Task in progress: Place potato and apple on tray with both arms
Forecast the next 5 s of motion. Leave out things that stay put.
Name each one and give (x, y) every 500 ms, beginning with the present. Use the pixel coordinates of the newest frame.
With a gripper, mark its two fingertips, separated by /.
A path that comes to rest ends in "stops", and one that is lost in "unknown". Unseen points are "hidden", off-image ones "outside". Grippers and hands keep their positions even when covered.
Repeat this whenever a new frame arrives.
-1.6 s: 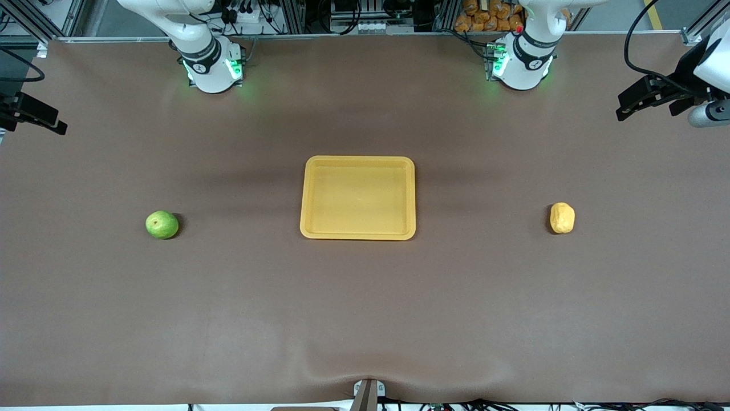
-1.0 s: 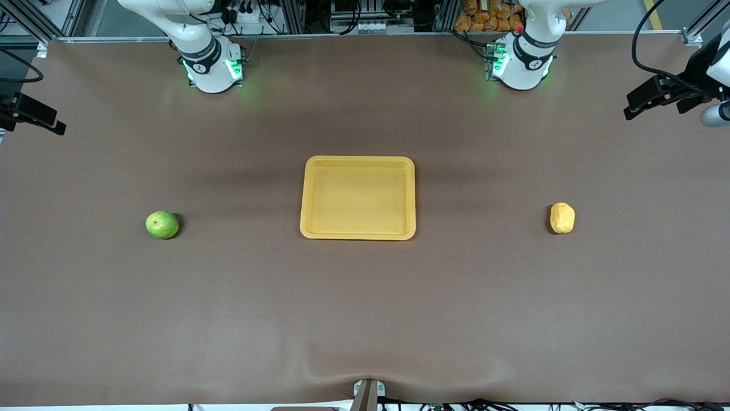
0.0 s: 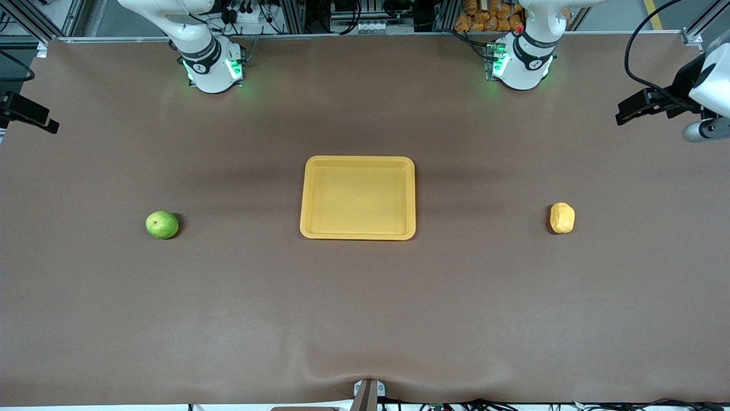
robot's left gripper: (624, 123)/(672, 116) (613, 137)/(659, 130) (604, 146)/(647, 139) (595, 158)/(637, 151) (587, 167)/(627, 161) (590, 175)/(628, 168) (583, 183)/(620, 177) (587, 200)/(621, 197) (579, 213)/(612, 212) (567, 221)/(598, 220) (560, 223)/(589, 223)
robot's right gripper: (10, 124)/(56, 129) (10, 125)/(56, 129) (11, 125)/(57, 129) (10, 127)/(56, 131) (13, 128)/(60, 132) (20, 130)/(65, 134) (22, 133)/(67, 136) (36, 141)/(80, 142) (91, 170)/(131, 169) (133, 207)/(171, 204) (127, 222)/(163, 222)

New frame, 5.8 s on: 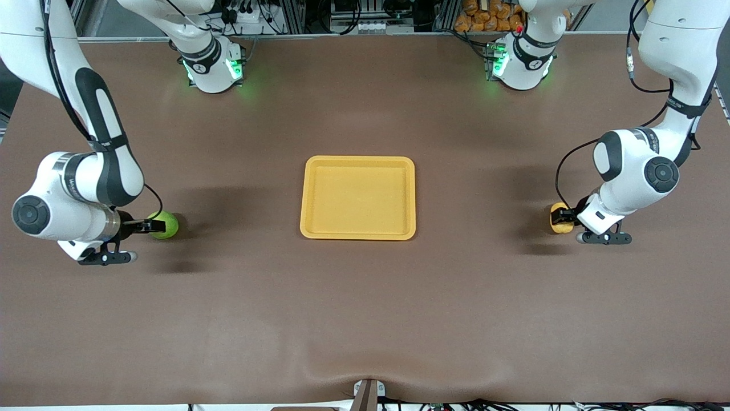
green apple: (162, 225) (162, 225) (161, 225) (159, 228) (155, 234) (174, 222) (217, 211) (264, 201) (310, 191) (320, 192) (325, 192)
yellow potato: (561, 218) (562, 219) (561, 220) (552, 220) (531, 221) (489, 218) hidden hidden hidden hidden hidden
robot's left gripper: (558, 225)/(581, 225) (560, 226)/(578, 226) (562, 229)/(579, 230) (549, 228)/(567, 228) (530, 231)/(548, 230) (488, 228)/(506, 226) (440, 222)/(458, 219) (410, 216)/(428, 213) (399, 212)/(417, 209) stops
robot's right gripper: (131, 231)/(162, 229) (140, 226)/(170, 224) (142, 223)/(171, 222) (142, 228)/(167, 227) (138, 234)/(164, 233) (154, 221)/(181, 223) (216, 200)/(241, 206) (276, 179)/(295, 195) (300, 182)/(314, 202) (310, 183)/(322, 204) (315, 179)/(330, 202)

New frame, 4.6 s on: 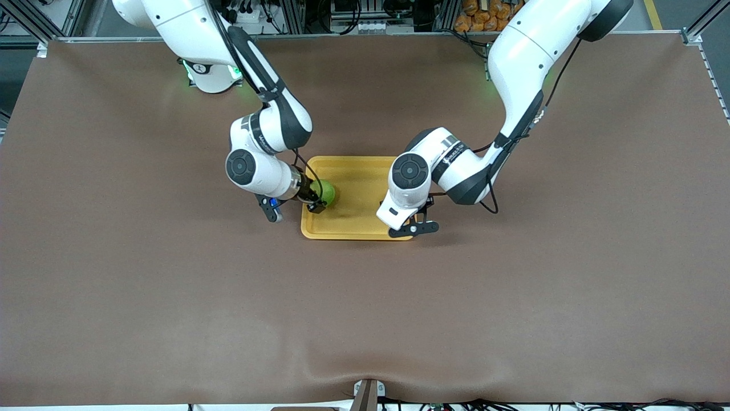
robot's left gripper: (400, 214)/(417, 211) (398, 213)/(415, 211) (392, 215)/(422, 209) (403, 227)/(435, 218) (473, 222)/(511, 211) (552, 202)/(595, 188) (603, 180)/(651, 169) (638, 156)/(690, 148) (631, 136)/(683, 129) (627, 128)/(677, 122) (629, 123)/(679, 117)
robot's right gripper: (312, 183)/(324, 203) (316, 179)/(331, 202) (294, 188)/(309, 213) (219, 186)/(240, 208) (149, 173)/(173, 189) (95, 167)/(124, 177) (47, 165)/(87, 167) (30, 147)/(75, 146) (40, 133)/(85, 132) stops

